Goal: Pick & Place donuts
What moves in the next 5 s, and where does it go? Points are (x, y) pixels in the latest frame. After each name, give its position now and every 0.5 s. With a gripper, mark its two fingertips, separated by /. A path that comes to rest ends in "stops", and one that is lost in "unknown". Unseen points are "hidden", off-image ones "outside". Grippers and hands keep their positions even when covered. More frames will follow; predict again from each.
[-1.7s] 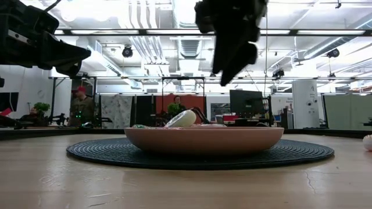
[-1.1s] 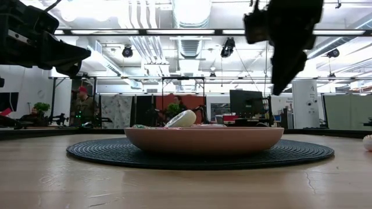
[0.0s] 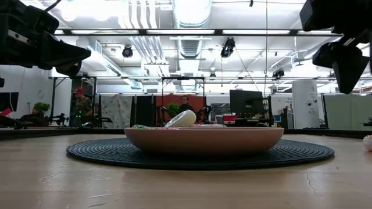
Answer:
right gripper: (345, 93)/(371, 95) (350, 105)/(371, 107) (355, 117)/(371, 119) (360, 128)/(371, 131) (357, 140)/(371, 144) (357, 145)/(371, 149) (358, 146)/(371, 151) (358, 147)/(371, 152) (358, 147)/(371, 152) (360, 147)/(371, 152) (364, 148)/(371, 152)

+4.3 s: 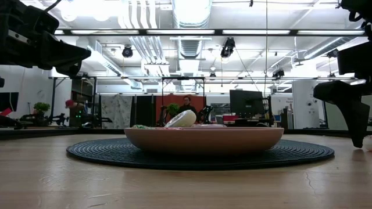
white donut with sprinkles: (370, 143) (371, 143) (371, 143) (367, 136) (343, 114) (304, 92) (245, 82) (219, 102) (209, 120) (206, 126) (207, 127)
right gripper: (358, 147)/(371, 152) (362, 147)/(371, 152) (366, 148)/(371, 152) (358, 142)/(370, 145) (330, 121)/(359, 121) (292, 98)/(321, 97) (240, 86)/(254, 86) (218, 108)/(228, 109) (209, 126)/(216, 128) (206, 131)/(212, 133) (207, 132)/(214, 135)

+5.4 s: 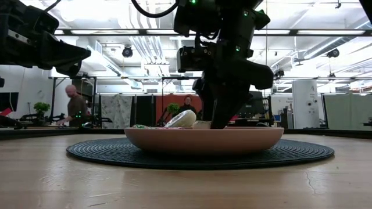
right gripper: (208, 133)/(214, 136) (208, 134)/(215, 137) (208, 135)/(215, 138) (218, 117)/(226, 117) (227, 100)/(237, 97) (237, 83)/(248, 77) (295, 88)/(314, 78) (345, 96)/(361, 86) (371, 107)/(371, 99) (371, 118)/(371, 115) (371, 128)/(371, 129)

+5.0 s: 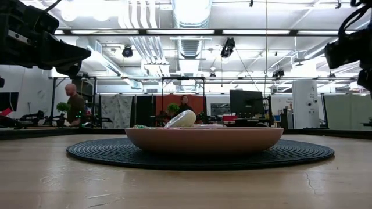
pale iced donut: hidden hidden hidden hidden hidden hidden (371, 129) (335, 112) (289, 105) (249, 107) (241, 116)
right gripper: (371, 128)/(371, 129) (371, 134)/(371, 137) (371, 140)/(371, 144) (371, 143)/(371, 147) (371, 143)/(371, 147) (371, 138)/(371, 141) (371, 130)/(371, 131) (329, 111)/(334, 111) (283, 105)/(290, 104) (244, 107)/(248, 106) (237, 116)/(240, 116)

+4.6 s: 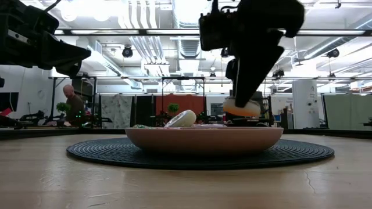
pale iced donut: (242, 107) (241, 118) (240, 129) (239, 135) hidden hidden hidden hidden hidden hidden hidden
right gripper: (237, 107)/(240, 107) (237, 118)/(240, 118) (237, 128)/(239, 129) (237, 134)/(239, 136) (236, 134)/(240, 138) (257, 108)/(273, 102) (285, 76)/(314, 58) (302, 57)/(339, 31) outside outside outside

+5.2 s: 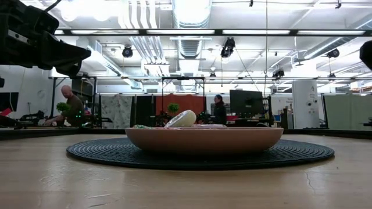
cream and golden donut: hidden hidden hidden hidden hidden hidden hidden (369, 8) (292, 5) (247, 46) (232, 79)
right gripper: outside outside outside outside outside outside outside (358, 30)/(371, 9) (276, 27)/(314, 3) (239, 63)/(261, 46) (228, 88)/(244, 84)

